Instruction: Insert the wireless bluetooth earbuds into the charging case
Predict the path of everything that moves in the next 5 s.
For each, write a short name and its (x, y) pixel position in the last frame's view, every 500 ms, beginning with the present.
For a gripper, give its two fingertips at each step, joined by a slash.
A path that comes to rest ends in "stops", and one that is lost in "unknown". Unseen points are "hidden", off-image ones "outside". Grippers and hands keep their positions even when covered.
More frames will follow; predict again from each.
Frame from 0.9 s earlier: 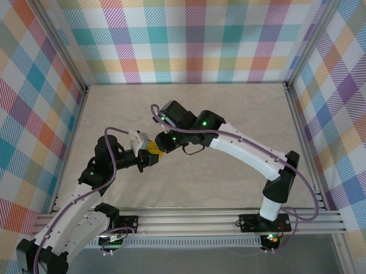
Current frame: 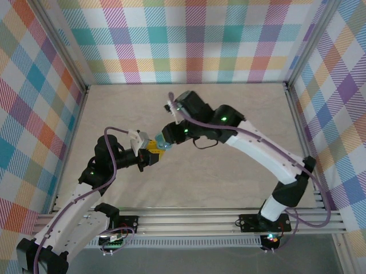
light blue charging case: (163, 142) (165, 144) (166, 144) (166, 142) (167, 138) (168, 135) (169, 135) (169, 135) (188, 144) (200, 150) (200, 149)
robot's left gripper: (160, 146)/(163, 150) (162, 149)/(164, 153) (163, 147)/(165, 152) (163, 143)/(165, 147) (163, 140)/(166, 144) (165, 138)/(167, 142) (166, 136)/(168, 140) (166, 136)/(168, 140) (149, 129)/(164, 143) (126, 136)/(146, 135) (127, 138)/(147, 137)
robot's right gripper: (166, 134)/(172, 131) (172, 120)/(178, 118) (169, 138)/(174, 137) (180, 136)/(186, 138) (172, 131)/(177, 136) (169, 132)/(172, 136) (166, 131)/(169, 137) (164, 135)/(166, 138) (189, 131)/(191, 134) (193, 151)/(197, 153) (192, 146)/(206, 153)

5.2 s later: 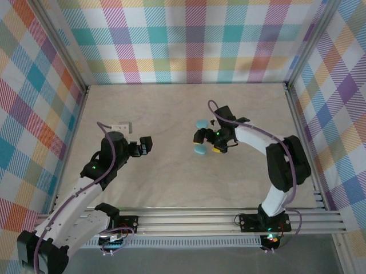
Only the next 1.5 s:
robot's left gripper: (127, 138)/(147, 138) (122, 135)/(143, 136) (119, 134)/(139, 134) (115, 136)/(134, 134)
robot's right gripper: (196, 142)/(212, 149) (226, 132)/(246, 130) (247, 131)/(267, 133) (244, 133)/(263, 134)

